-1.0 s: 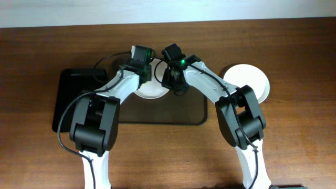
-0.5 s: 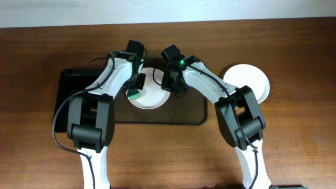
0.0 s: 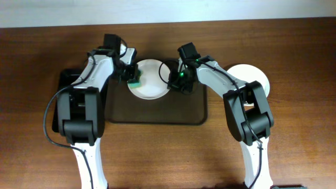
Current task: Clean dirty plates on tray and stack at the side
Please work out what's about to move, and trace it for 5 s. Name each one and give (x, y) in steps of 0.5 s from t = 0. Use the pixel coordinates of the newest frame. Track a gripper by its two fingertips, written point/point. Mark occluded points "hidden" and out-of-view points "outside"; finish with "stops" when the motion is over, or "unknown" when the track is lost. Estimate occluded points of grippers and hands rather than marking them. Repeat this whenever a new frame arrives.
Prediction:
white plate: (149, 79) (149, 82) (176, 67) (188, 76) (180, 87) (180, 88) (204, 63) (222, 71) (243, 81) stops
green and yellow sponge: (135, 81) (117, 71) (117, 77) (118, 77) (117, 77) (117, 77) (117, 77) (110, 76) (90, 83) (76, 97) (78, 99)
robot's left gripper: (135, 79)/(135, 79) (118, 58)/(118, 58) (117, 69)/(117, 69) (117, 69)/(117, 69) (117, 69)/(117, 69) (116, 69)/(116, 69) (115, 68)/(115, 68) (109, 67)/(109, 67) (77, 69)/(77, 69) (63, 92)/(84, 88) (57, 65)/(85, 59)
robot's right gripper: (168, 88)/(168, 88) (170, 88)/(170, 89) (200, 71)/(200, 71) (206, 74)/(206, 74) (196, 82)/(196, 82) (197, 80)/(197, 80) (210, 59)/(210, 59) (273, 65)/(273, 65) (251, 83)/(270, 93) (225, 72)/(246, 77) (251, 91)/(284, 94)

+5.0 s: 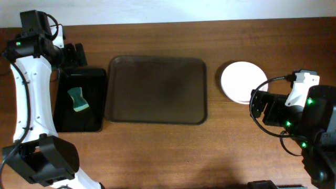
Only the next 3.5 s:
robot's left gripper: (57, 65)/(85, 59) (57, 65)/(85, 58) (57, 65)/(85, 58) (57, 64)/(85, 58) (52, 95)/(85, 89) (76, 122)/(105, 119) stops
robot's right gripper: (251, 92)/(284, 95) (244, 101)/(275, 98) (232, 116)/(259, 112) stops

